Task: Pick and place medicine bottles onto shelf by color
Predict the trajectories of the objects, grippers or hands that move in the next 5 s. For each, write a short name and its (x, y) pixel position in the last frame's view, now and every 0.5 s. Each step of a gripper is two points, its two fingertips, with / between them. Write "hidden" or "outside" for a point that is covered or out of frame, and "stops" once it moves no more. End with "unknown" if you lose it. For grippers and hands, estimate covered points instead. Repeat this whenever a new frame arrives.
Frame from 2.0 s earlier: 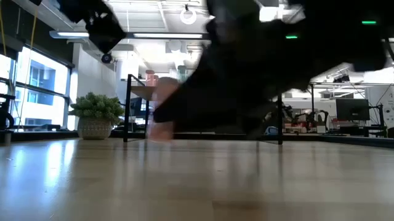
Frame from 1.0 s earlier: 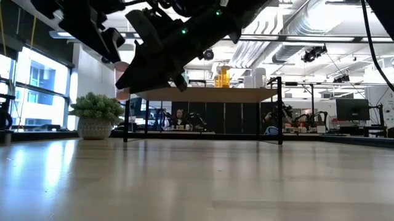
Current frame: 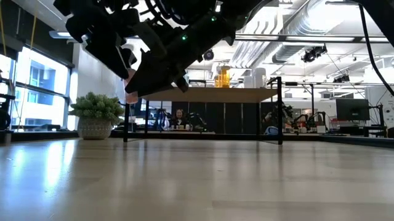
translucent pink medicine bottle: (130, 86) (130, 85) (130, 85) (130, 85) (129, 88) (126, 91) (120, 87) (116, 73) (131, 47) (142, 55) (145, 71)
robot's left gripper: (136, 85)/(129, 79) (137, 82)/(131, 74) (136, 81)/(132, 76) (136, 80)/(132, 76) (135, 82)/(132, 78) (132, 86)/(129, 84) (127, 83)/(124, 81) (121, 69)/(119, 67) (131, 42)/(131, 40) (142, 48)/(143, 47) (144, 64)/(145, 63)
robot's right gripper: (129, 91)/(133, 94) (128, 91)/(133, 94) (128, 91)/(133, 94) (129, 91)/(133, 94) (127, 90)/(136, 97) (145, 90)/(156, 98) (155, 93)/(166, 99) (170, 86)/(181, 90) (180, 63)/(191, 67) (199, 48)/(208, 52) (208, 44)/(217, 48)

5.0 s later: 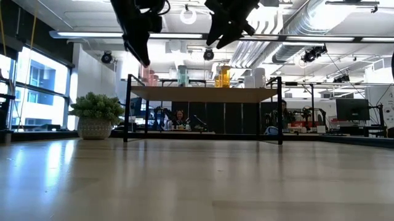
robot's left gripper: (144, 65)/(145, 64) (147, 72)/(148, 71) (147, 73)/(148, 72) (146, 74)/(148, 72) (148, 70)/(150, 68) (151, 50)/(153, 47) (148, 16)/(148, 8) (131, 17)/(126, 5) (113, 43)/(104, 31) (105, 57)/(94, 46) (102, 60)/(91, 52)
robot's right gripper: (208, 44)/(217, 48) (208, 45)/(217, 48) (208, 45)/(217, 49) (208, 45)/(217, 49) (208, 45)/(217, 49) (209, 46)/(217, 49) (217, 25)/(223, 29) (246, 34)/(251, 41) (271, 53)/(272, 63) (269, 27)/(269, 40) (265, 15)/(273, 22)

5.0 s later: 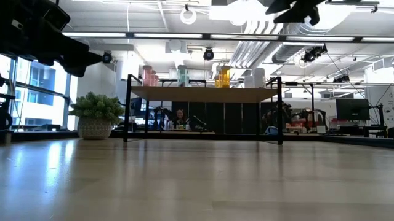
robot's right gripper: (265, 14)/(272, 22) (254, 33)/(264, 37) (245, 53)/(255, 56) (233, 64)/(243, 69) (231, 67)/(242, 73) (232, 70)/(243, 75) (231, 69)/(242, 75) (231, 73)/(242, 78) (233, 76)/(244, 80) (235, 77)/(246, 81) (235, 70)/(245, 74)

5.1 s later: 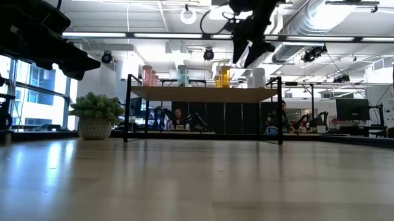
robot's right gripper: (234, 65)/(244, 69) (239, 58)/(250, 63) (239, 62)/(250, 67) (243, 66)/(254, 70) (244, 60)/(254, 64) (245, 23)/(250, 27) (266, 40)/(268, 44) (294, 51)/(293, 61) (305, 70)/(302, 79) (309, 64)/(304, 74) (309, 65)/(304, 75)

